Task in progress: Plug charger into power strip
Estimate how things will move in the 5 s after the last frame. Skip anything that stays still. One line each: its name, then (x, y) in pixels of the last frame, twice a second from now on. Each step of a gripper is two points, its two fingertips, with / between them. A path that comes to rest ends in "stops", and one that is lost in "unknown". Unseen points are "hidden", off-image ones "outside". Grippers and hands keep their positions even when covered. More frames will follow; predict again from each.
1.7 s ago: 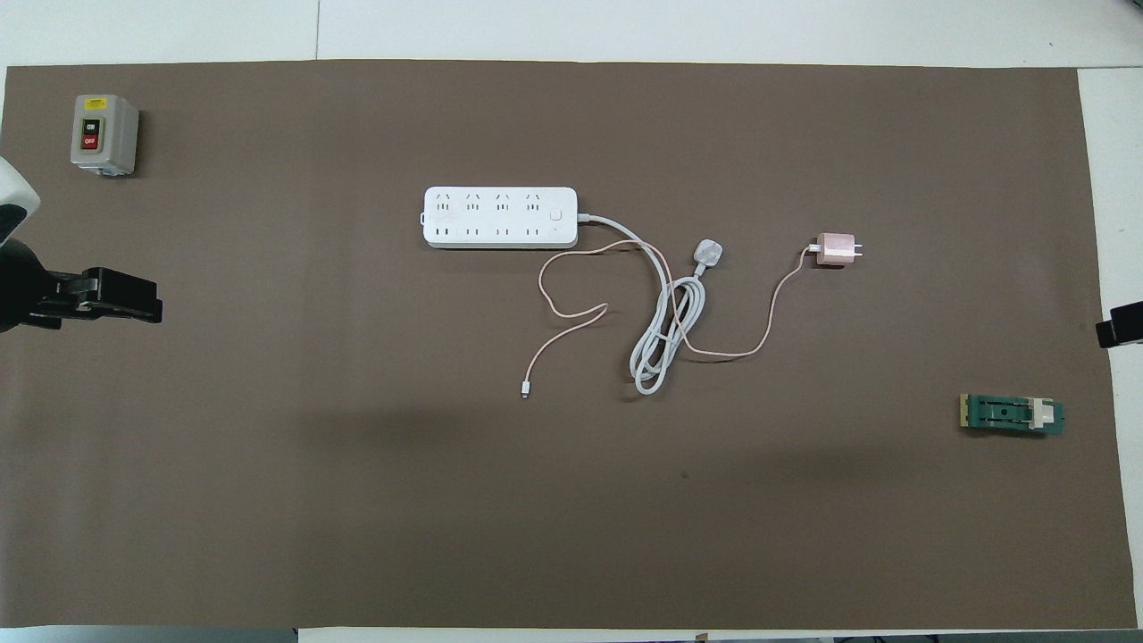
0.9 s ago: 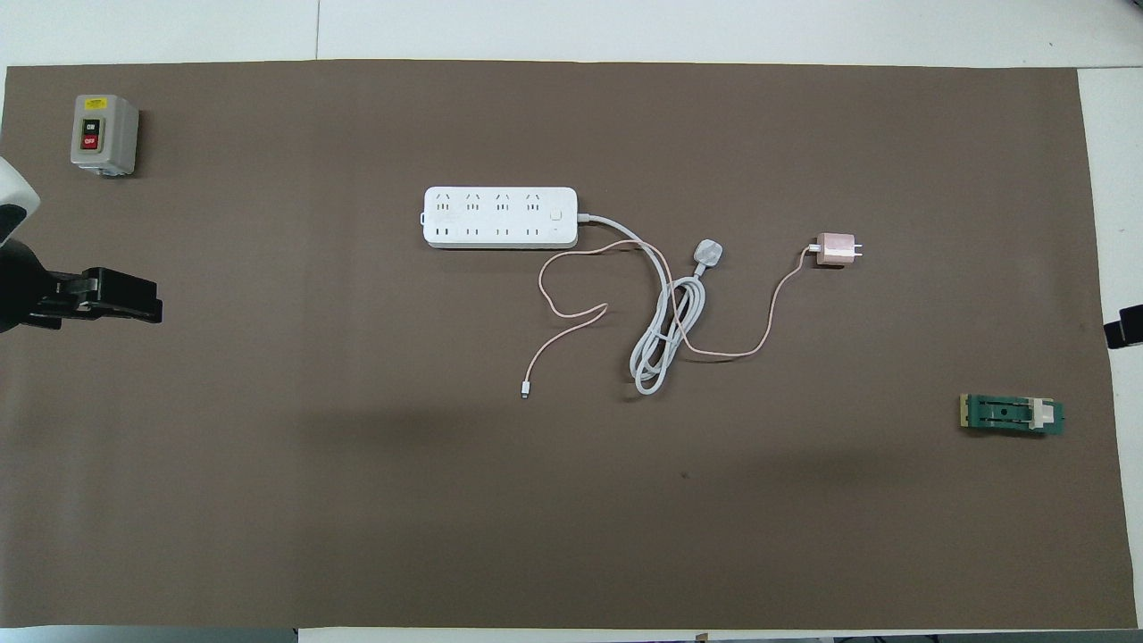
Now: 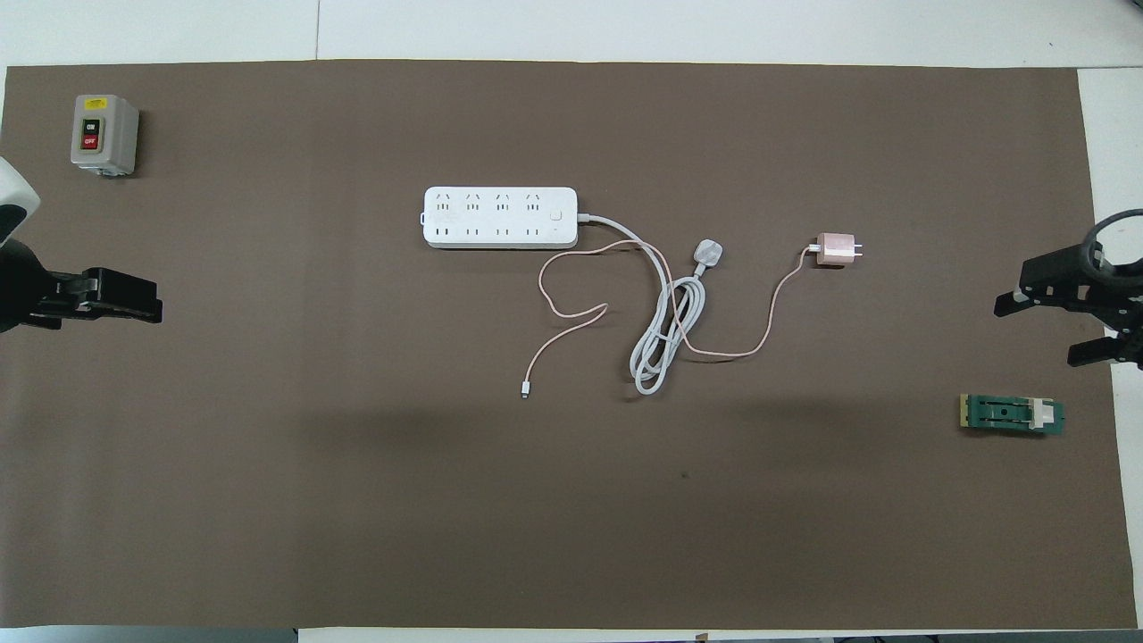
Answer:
pink charger with cable: (836, 250) (836, 250) (836, 250) (836, 250) (836, 250) (836, 250) (836, 250) (836, 247) (827, 239) (784, 223) (715, 206)
robot's left gripper: (150, 312)/(54, 319) (150, 312)/(54, 319) (154, 318)/(58, 324) (163, 298)/(64, 303) (241, 315)/(148, 313) (327, 338)/(248, 339) (461, 323)/(412, 343) (488, 289)/(471, 312) (482, 258)/(489, 282) (515, 255)/(525, 278) (519, 251)/(527, 274)
robot's right gripper: (1072, 353)/(1001, 308) (964, 311)/(945, 238) (905, 316)/(895, 249) (882, 309)/(875, 247) (864, 288)/(861, 228) (848, 275)/(846, 214) (834, 279)/(831, 220) (825, 263)/(824, 230) (822, 259)/(821, 226) (781, 237)/(780, 202) (698, 231)/(697, 193)

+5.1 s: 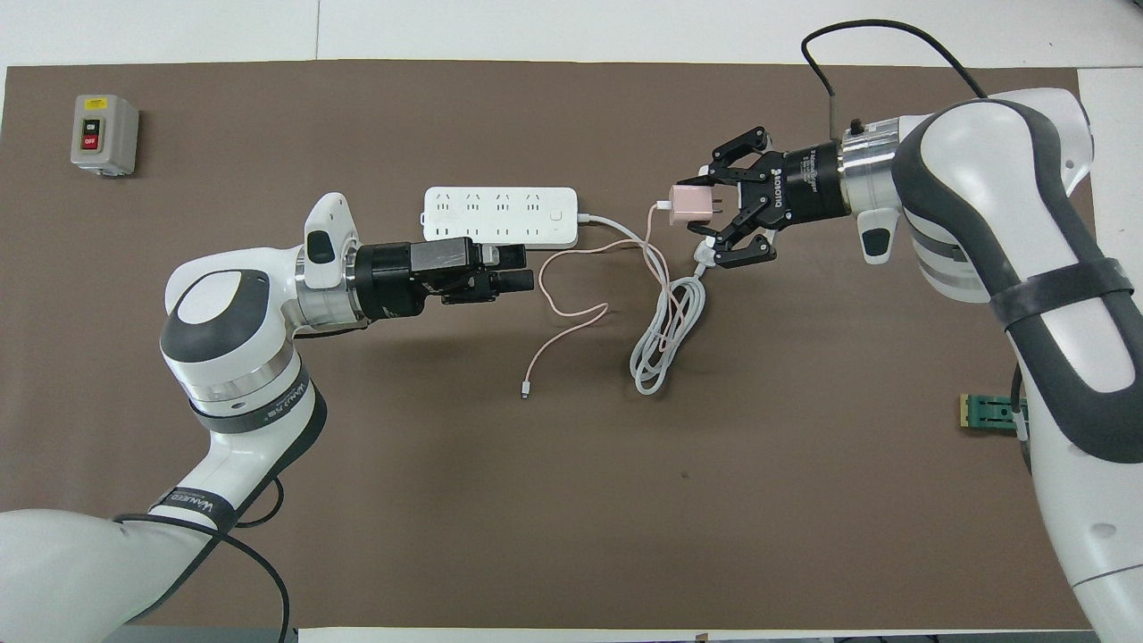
pink charger with cable: (693, 204) (613, 209) (556, 228) (548, 236) (550, 234) (541, 232) (541, 231) (541, 228) (490, 212) (403, 233) (362, 261)
robot's left gripper: (521, 252)/(529, 275) (522, 252)/(529, 275) (522, 246)/(528, 269) (511, 221)/(515, 243) (513, 219)/(517, 241) (520, 220)/(522, 240) (528, 227)/(528, 237) (527, 228)/(527, 235) (496, 194)/(488, 204) (395, 233)/(376, 244) (367, 256)/(345, 266)
robot's right gripper: (678, 229)/(677, 189) (600, 236)/(600, 193) (548, 256)/(548, 212) (543, 262)/(542, 218) (544, 260)/(544, 217) (535, 259)/(536, 215) (535, 258)/(536, 214) (535, 256)/(536, 212) (541, 267)/(549, 189) (583, 236)/(596, 155) (694, 210)/(707, 127)

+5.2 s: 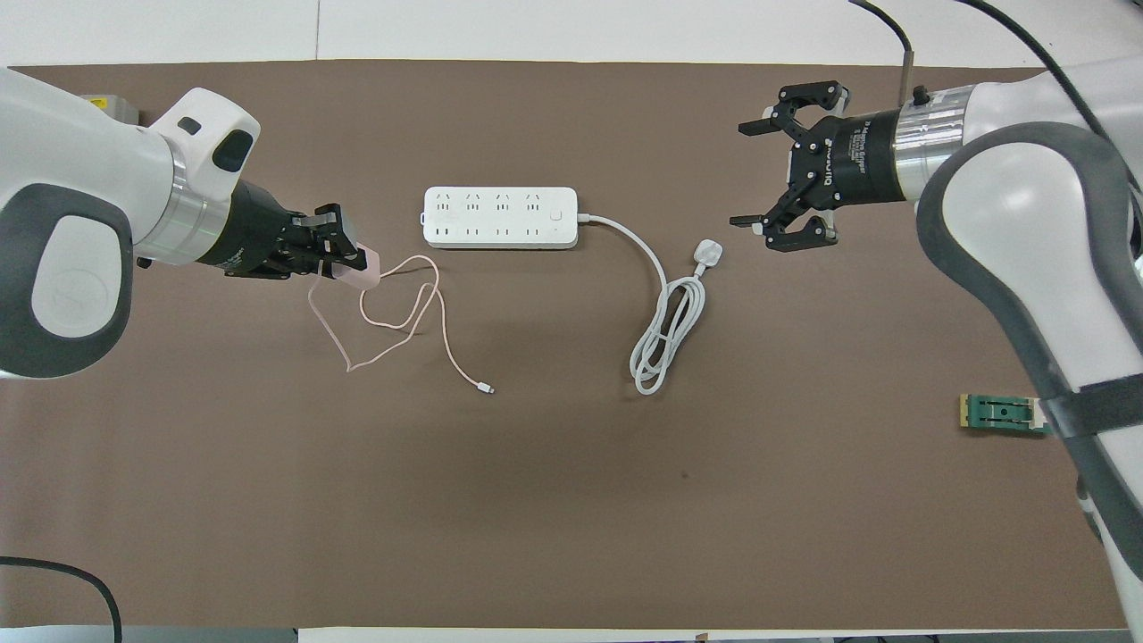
pink charger with cable: (355, 266) (322, 282) (298, 281) (326, 267) (375, 248) (423, 229) (433, 227) stops
robot's left gripper: (359, 259)/(336, 267) (323, 275)/(298, 285) (298, 273)/(275, 290) (315, 249)/(307, 276) (381, 230)/(383, 254) (424, 211)/(427, 233) (431, 213)/(434, 235) (427, 211)/(430, 233) (427, 213)/(429, 235) (440, 217)/(442, 238) (427, 211)/(430, 232)
robot's right gripper: (735, 217)/(743, 134) (839, 261)/(815, 182) (920, 279)/(869, 220) (1033, 278)/(953, 256) (1119, 313)/(1028, 312) (1135, 319)/(1036, 328) (1133, 320)/(1034, 330) outside/(1043, 329) stops

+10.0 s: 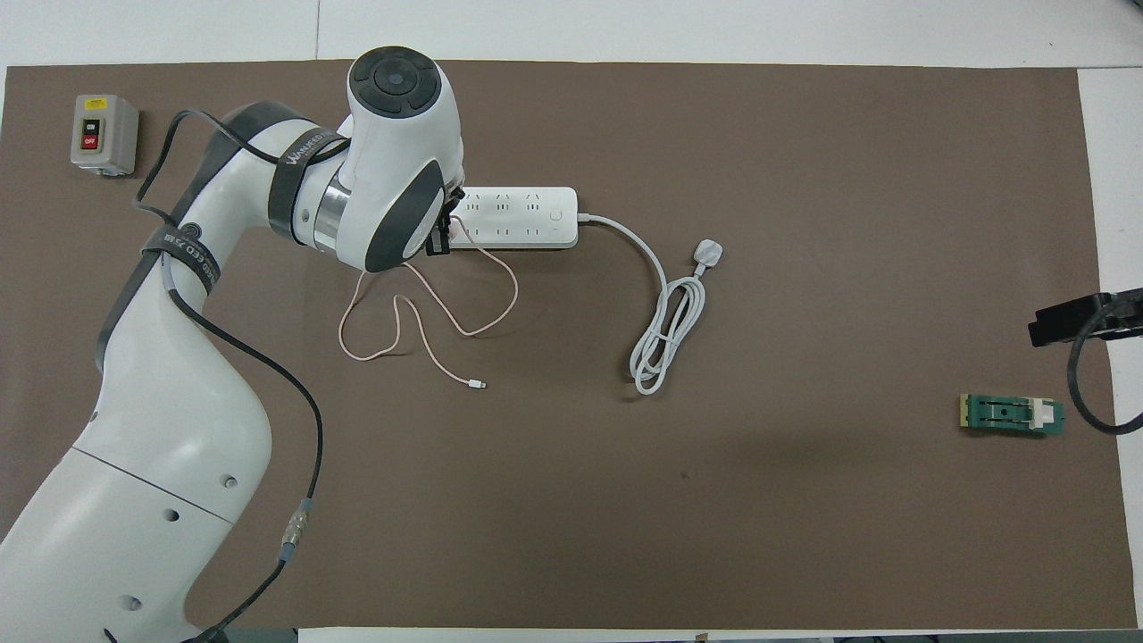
robot's left gripper: (437, 213)/(439, 234) (438, 213)/(437, 234) (438, 213)/(439, 234) (439, 213)/(437, 234) (438, 213)/(439, 234) (440, 214)/(437, 235) (438, 208)/(435, 232) (358, 129)/(349, 205) (163, 134)/(102, 208) (163, 134)/(102, 208) (140, 146)/(68, 213)

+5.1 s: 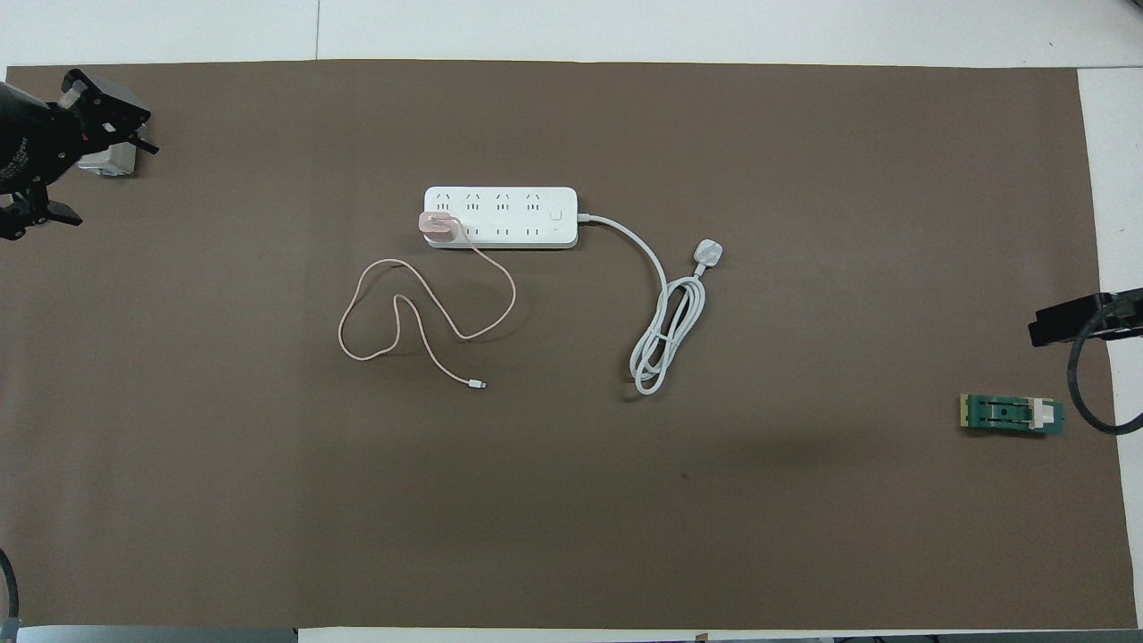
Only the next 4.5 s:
robot's left gripper: (141, 146)/(69, 213) (143, 150)/(70, 214) (143, 150)/(70, 214) (151, 155)/(74, 216) (151, 155)/(74, 216) (157, 147)/(88, 214) (220, 170)/(166, 237) (197, 197)/(120, 242) (85, 292)/outside (100, 308)/outside

